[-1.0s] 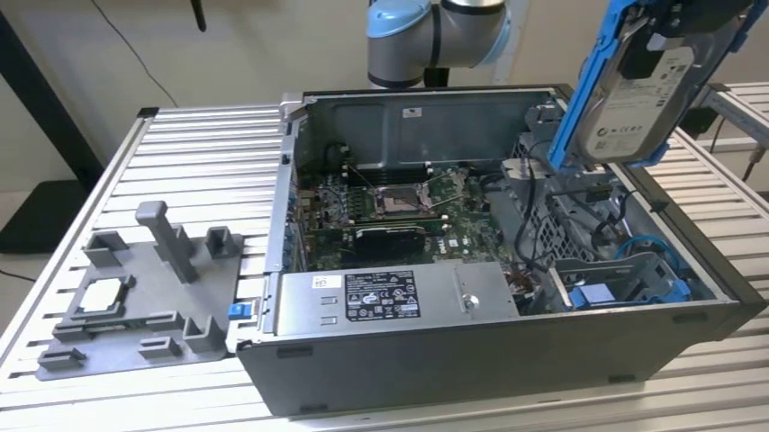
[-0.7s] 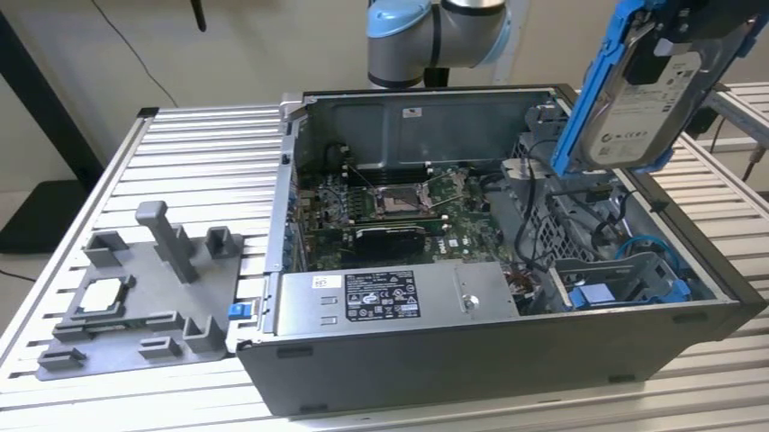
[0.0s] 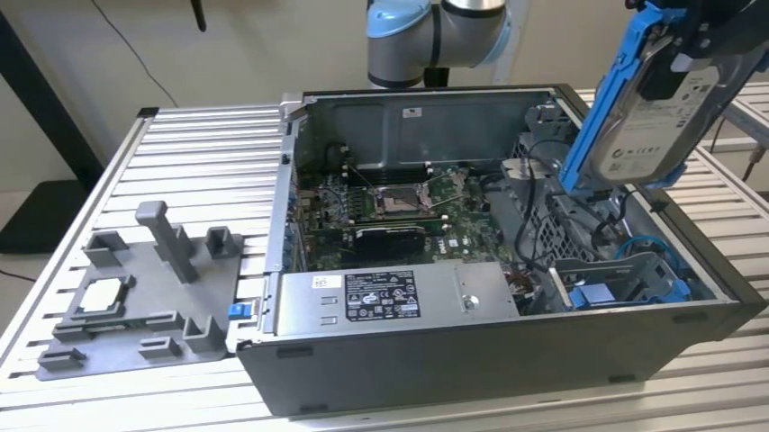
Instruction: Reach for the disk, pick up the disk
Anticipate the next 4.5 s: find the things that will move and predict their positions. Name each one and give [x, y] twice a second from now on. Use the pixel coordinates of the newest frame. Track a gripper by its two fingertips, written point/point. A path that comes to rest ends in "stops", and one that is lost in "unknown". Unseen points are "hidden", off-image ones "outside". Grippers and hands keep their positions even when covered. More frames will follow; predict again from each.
hard disk in blue caddy: [668, 101] [676, 113] [684, 125] [690, 140] [693, 156] [696, 172] [695, 187] [692, 197] [689, 204] [687, 208]
robot gripper: [655, 97]/[652, 85] [662, 110]/[660, 98] [670, 124]/[668, 112] [677, 139]/[675, 127] [682, 156]/[679, 144] [685, 173]/[682, 161] [686, 188]/[684, 176] [683, 199]/[680, 187] [679, 206]/[677, 194] [677, 209]/[675, 197]

